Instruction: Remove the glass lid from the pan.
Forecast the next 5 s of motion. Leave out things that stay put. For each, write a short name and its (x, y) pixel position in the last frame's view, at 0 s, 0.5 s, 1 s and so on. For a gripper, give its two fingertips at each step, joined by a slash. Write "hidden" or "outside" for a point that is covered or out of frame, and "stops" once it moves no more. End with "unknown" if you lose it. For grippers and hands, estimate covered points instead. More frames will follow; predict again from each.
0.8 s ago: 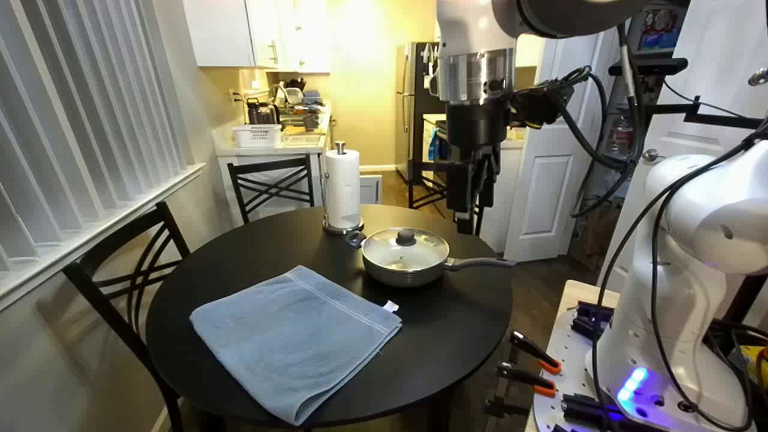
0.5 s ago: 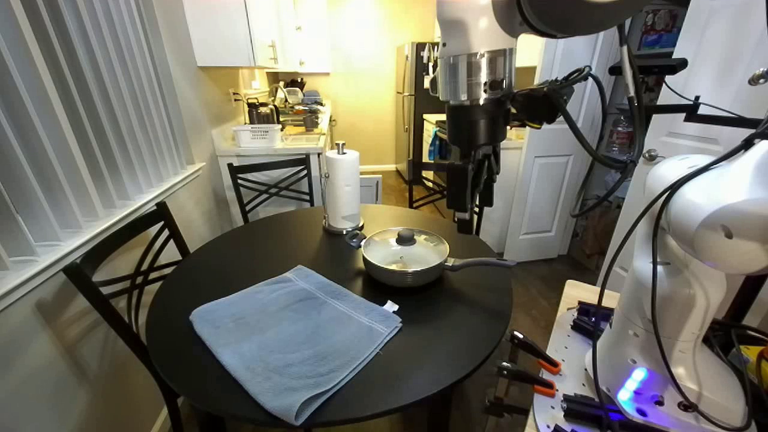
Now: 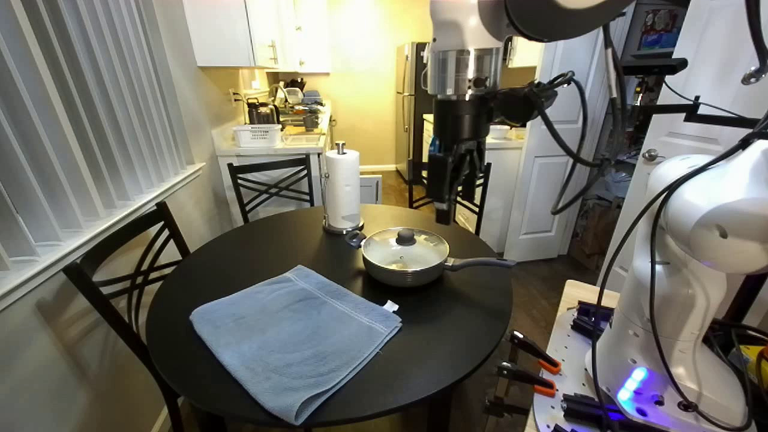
gripper: (467, 200)/(443, 221) (433, 209)/(401, 214) (448, 227)/(414, 229) (447, 226)/(413, 228) (419, 230)/(389, 227) (416, 233)/(388, 230) (419, 229)/(391, 229) (425, 238)/(396, 238) (424, 244)/(396, 242) (421, 239)/(393, 236) (417, 241)/(396, 238)

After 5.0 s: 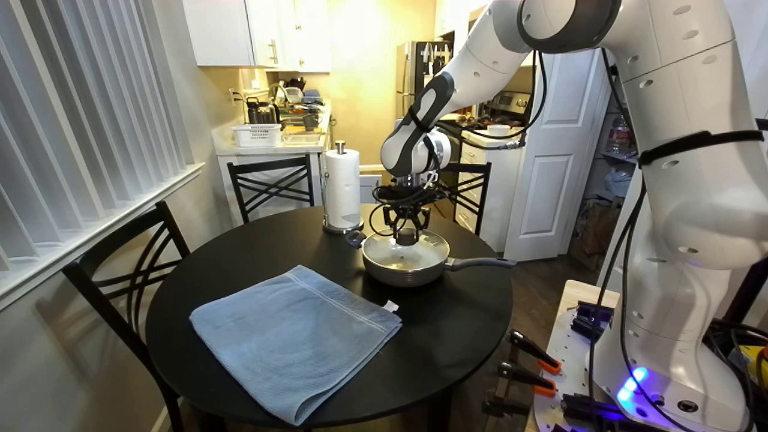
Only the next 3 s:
glass lid with knob: (406, 248) (405, 248) (390, 239) (353, 258) (323, 299) (303, 329) (301, 334)
gripper: (417, 241)/(396, 238) (414, 241)/(397, 239) (401, 228)/(383, 226) (366, 245)/(346, 247) (327, 280)/(304, 288) (319, 313)/(298, 323) (312, 302)/(284, 312)

